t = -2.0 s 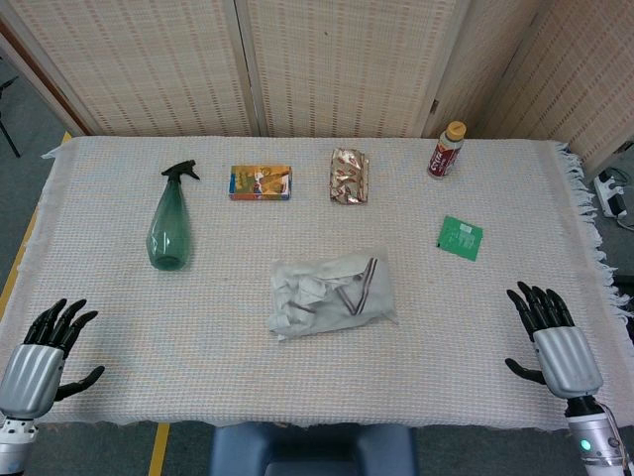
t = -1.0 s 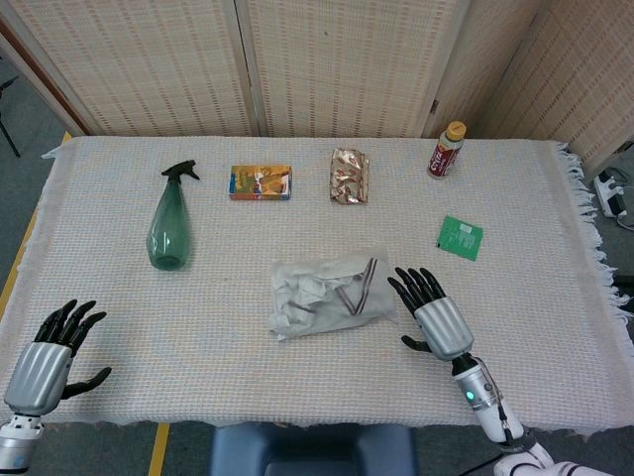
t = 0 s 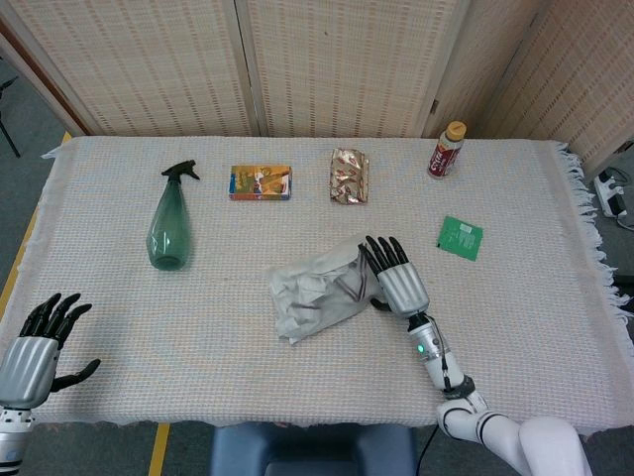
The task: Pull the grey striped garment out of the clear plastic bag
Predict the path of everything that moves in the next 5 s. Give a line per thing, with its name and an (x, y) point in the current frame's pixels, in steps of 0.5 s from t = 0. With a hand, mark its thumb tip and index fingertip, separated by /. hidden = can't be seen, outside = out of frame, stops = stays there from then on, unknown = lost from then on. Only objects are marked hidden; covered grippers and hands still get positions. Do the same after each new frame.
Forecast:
left robot hand: (99, 361)/(91, 305) (115, 372)/(113, 317) (133, 383)/(135, 331) (187, 382)/(192, 341) (229, 370)/(232, 348) (256, 355)/(257, 342) (270, 347)/(272, 331) (283, 345)/(284, 327) (287, 339)/(286, 322) stops
right robot hand: (371, 300)/(360, 246) (386, 296)/(378, 238) (407, 287)/(405, 249) (437, 288)/(441, 239) (467, 307)/(480, 251) (478, 317)/(492, 259) stops

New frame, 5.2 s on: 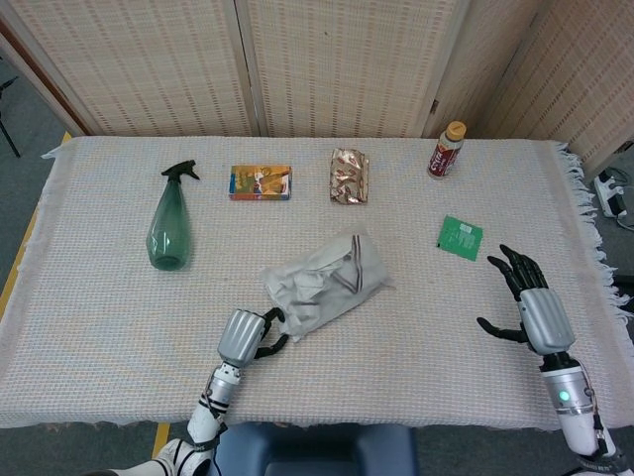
grey striped garment: (324, 284) (324, 284) (324, 284) (321, 285) (318, 286) (317, 285) (317, 285) (316, 284) (310, 283) (280, 291) (242, 303)
clear plastic bag: (326, 283) (326, 283) (326, 283) (324, 283) (321, 284) (321, 284) (320, 283) (319, 283) (333, 277) (363, 273) (393, 275)
left robot hand: (287, 335)/(283, 321) (286, 335)/(283, 324) (282, 334)/(280, 325) (277, 333)/(275, 324) (269, 330)/(268, 321) (268, 327)/(267, 320) (267, 325)/(265, 317) (264, 322)/(262, 314) (248, 314)/(246, 306) (206, 307)/(204, 299) (166, 307)/(160, 290)
right robot hand: (477, 319)/(488, 258) (470, 321)/(478, 260) (455, 321)/(459, 263) (422, 310)/(421, 265) (399, 305)/(400, 282) (391, 303)/(396, 289) (381, 298)/(387, 288) (377, 295)/(381, 288) (395, 285)/(399, 279) (428, 278)/(432, 272) (459, 279)/(467, 262)

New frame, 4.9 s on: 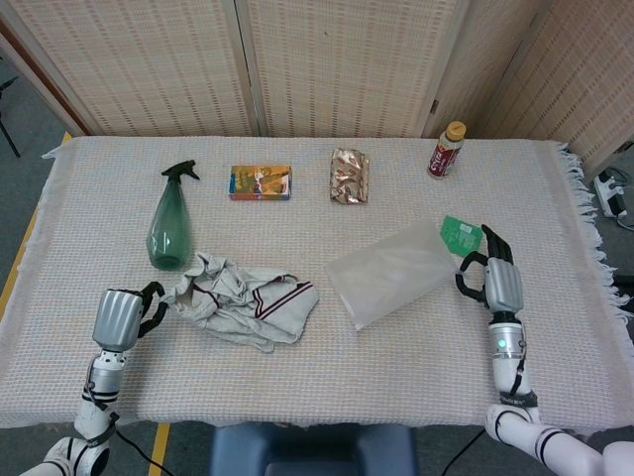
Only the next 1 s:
left robot hand: (164, 303)/(161, 296) (174, 322)/(156, 270) (121, 346)/(98, 295)
right robot hand: (458, 276)/(462, 270) (466, 292)/(487, 232) (515, 329)/(529, 262)

